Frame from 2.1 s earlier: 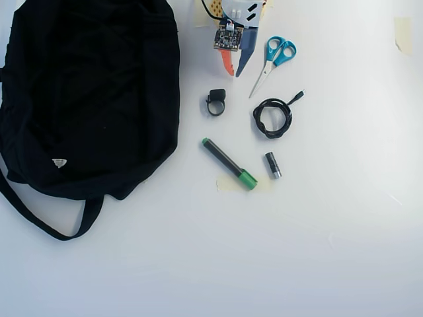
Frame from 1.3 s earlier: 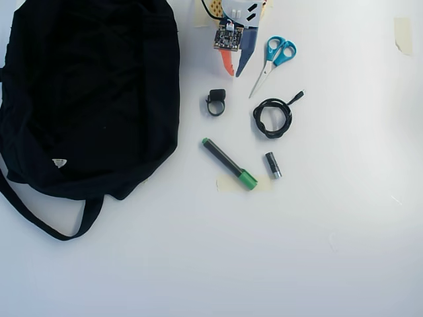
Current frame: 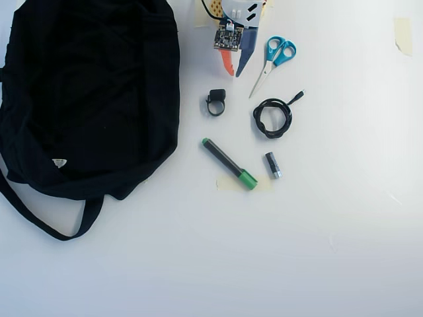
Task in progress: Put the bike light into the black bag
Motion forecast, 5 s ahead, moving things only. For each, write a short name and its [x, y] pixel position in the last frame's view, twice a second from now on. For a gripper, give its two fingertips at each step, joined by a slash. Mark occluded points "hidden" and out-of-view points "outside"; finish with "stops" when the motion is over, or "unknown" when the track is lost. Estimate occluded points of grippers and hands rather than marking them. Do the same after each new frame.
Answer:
orange and blue gripper: [233, 75]/[237, 77] [233, 75]/[237, 77] [233, 75]/[237, 77] [233, 75]/[237, 77] [232, 81]/[237, 83] [232, 87]/[237, 88] [232, 92]/[237, 93] [231, 103]/[237, 104] [231, 116]/[237, 118] [230, 127]/[237, 129] [230, 138]/[237, 140]

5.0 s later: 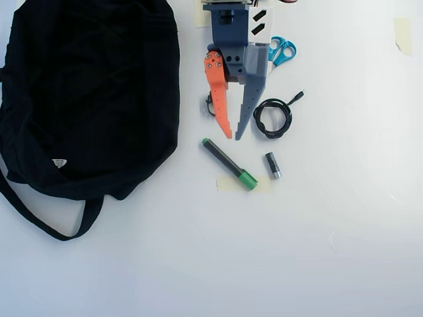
orange and blue gripper: [230, 138]/[237, 140] [229, 157]/[237, 158] [228, 169]/[236, 170] [222, 168]/[230, 171] [219, 157]/[226, 160] [222, 134]/[229, 136] [225, 112]/[232, 113] [226, 98]/[232, 100] [226, 92]/[231, 93] [229, 90]/[235, 90] [235, 89]/[240, 89]

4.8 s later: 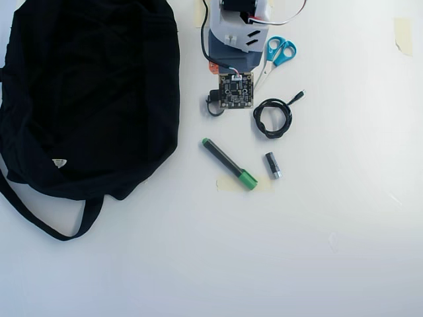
orange and blue gripper: [234, 89]/[239, 89] [236, 89]/[241, 89] [239, 89]/[244, 88] [228, 87]/[233, 85] [215, 94]/[219, 91] [214, 96]/[219, 94] [211, 100]/[215, 97] [195, 118]/[215, 97] [189, 123]/[218, 98] [185, 127]/[220, 98] [188, 127]/[220, 99]

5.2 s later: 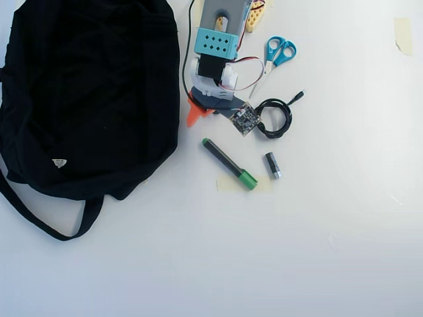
black bike light with strap: [216, 102] [216, 102] hidden hidden hidden hidden hidden hidden hidden hidden [225, 106]
orange and blue gripper: [189, 126]/[219, 99] [189, 126]/[219, 99] [189, 130]/[219, 103] [195, 127]/[219, 105] [204, 119]/[219, 106] [214, 111]/[219, 106] stops

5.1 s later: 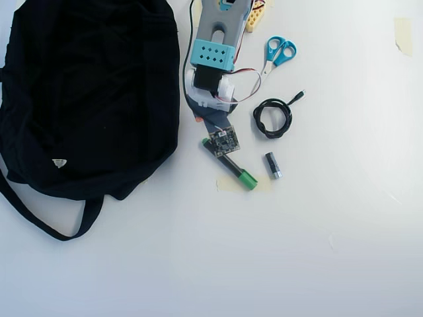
black bike light with strap: [225, 106] [227, 106] [226, 104] [210, 111] [180, 110] [141, 94] [108, 77] [99, 72] [91, 67] stops
orange and blue gripper: [215, 108]/[220, 106] [215, 108]/[220, 107] [214, 106]/[219, 106] [192, 109]/[198, 111] [163, 104]/[169, 106] [126, 84]/[133, 87] [101, 67]/[110, 74] [109, 74]/[127, 85] [118, 81]/[143, 96] [217, 70]/[224, 73] [234, 55]/[240, 57]

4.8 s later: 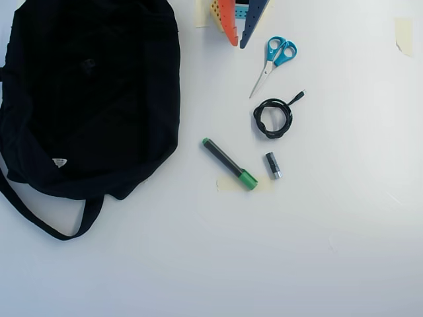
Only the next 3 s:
orange and blue gripper: [235, 46]/[242, 48] [232, 69]/[237, 71] [235, 79]/[239, 81] [234, 75]/[239, 76] stops

